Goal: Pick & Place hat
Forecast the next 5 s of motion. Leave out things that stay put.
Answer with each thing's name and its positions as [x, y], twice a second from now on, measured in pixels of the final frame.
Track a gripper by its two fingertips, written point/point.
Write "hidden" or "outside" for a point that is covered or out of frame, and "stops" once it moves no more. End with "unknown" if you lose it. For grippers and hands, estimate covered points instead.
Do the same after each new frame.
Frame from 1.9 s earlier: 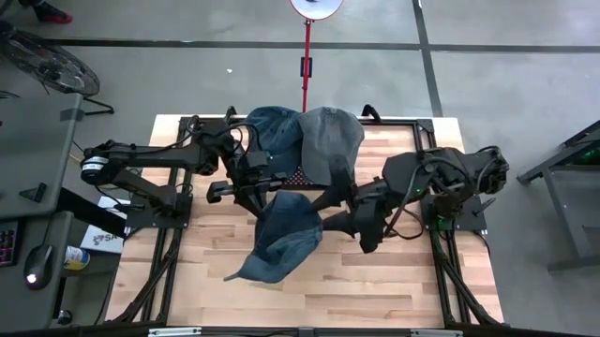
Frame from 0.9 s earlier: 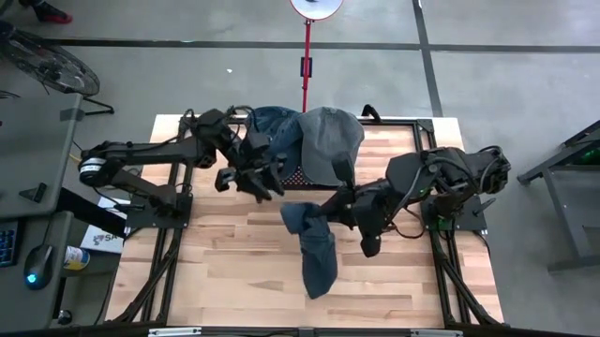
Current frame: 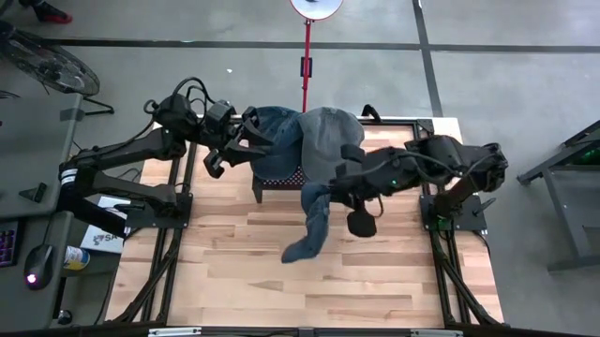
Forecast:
dark blue denim cap: [311, 225] [327, 230] [324, 230] [313, 222] [310, 229] [308, 238] [305, 245] [300, 243] [297, 239] [298, 236] [297, 227]
robot's left gripper: [273, 143]/[265, 154] [278, 161]/[271, 173] [281, 173]/[277, 187] [277, 183]/[276, 198] [276, 177]/[277, 194] [290, 184]/[285, 202] [291, 191]/[282, 207] [292, 202]/[282, 217] [298, 204]/[289, 219] [297, 208]/[289, 220] [293, 211]/[292, 212]
robot's right gripper: [322, 199]/[322, 199] [338, 212]/[338, 212] [337, 216]/[337, 216] [323, 220]/[323, 220] [313, 219]/[313, 219] [306, 226]/[306, 226] [303, 234]/[303, 234] [300, 235]/[300, 235] [297, 234]/[297, 234] [296, 229]/[296, 229] [297, 227]/[297, 227]

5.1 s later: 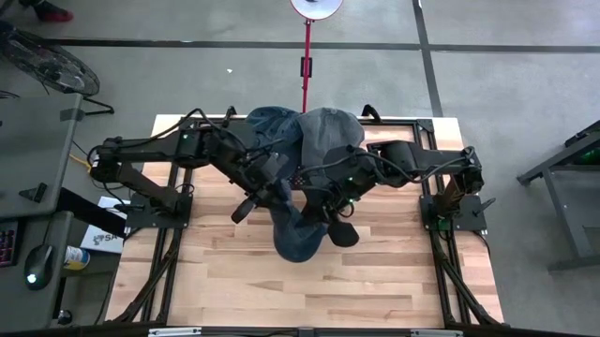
dark blue denim cap: [296, 225] [292, 211] [273, 175] [261, 149] [264, 144] [271, 145] [273, 141] stops
robot's left gripper: [292, 211]/[292, 211] [283, 200]/[283, 201] [264, 164]/[264, 164] [251, 124]/[251, 124] [257, 124]/[257, 124] [268, 118]/[268, 118] [274, 116]/[274, 116] [278, 112]/[279, 113] [277, 104]/[280, 113] [267, 87]/[271, 100] [233, 94]/[237, 108]
robot's right gripper: [297, 227]/[297, 227] [299, 211]/[296, 197] [317, 172]/[319, 155] [319, 170]/[320, 153] [320, 171]/[321, 154] [320, 170]/[322, 154] [320, 164]/[323, 148] stops

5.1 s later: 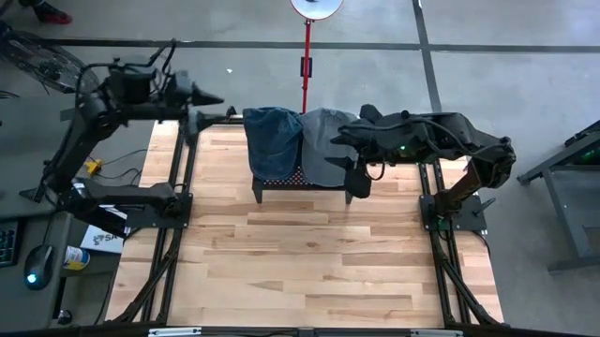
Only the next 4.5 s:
robot's left gripper: [224, 101]/[228, 116] [201, 140]/[202, 154] [216, 157]/[215, 170] [227, 158]/[226, 169] [231, 161]/[231, 170] [230, 161]/[230, 170] [237, 174]/[238, 184] [240, 181]/[241, 192] stops
robot's right gripper: [326, 159]/[330, 143] [317, 174]/[320, 160] [351, 180]/[351, 168] [377, 174]/[376, 163] [374, 179]/[373, 171] [376, 179]/[375, 170] [374, 181]/[374, 172] [371, 184]/[372, 175] stops

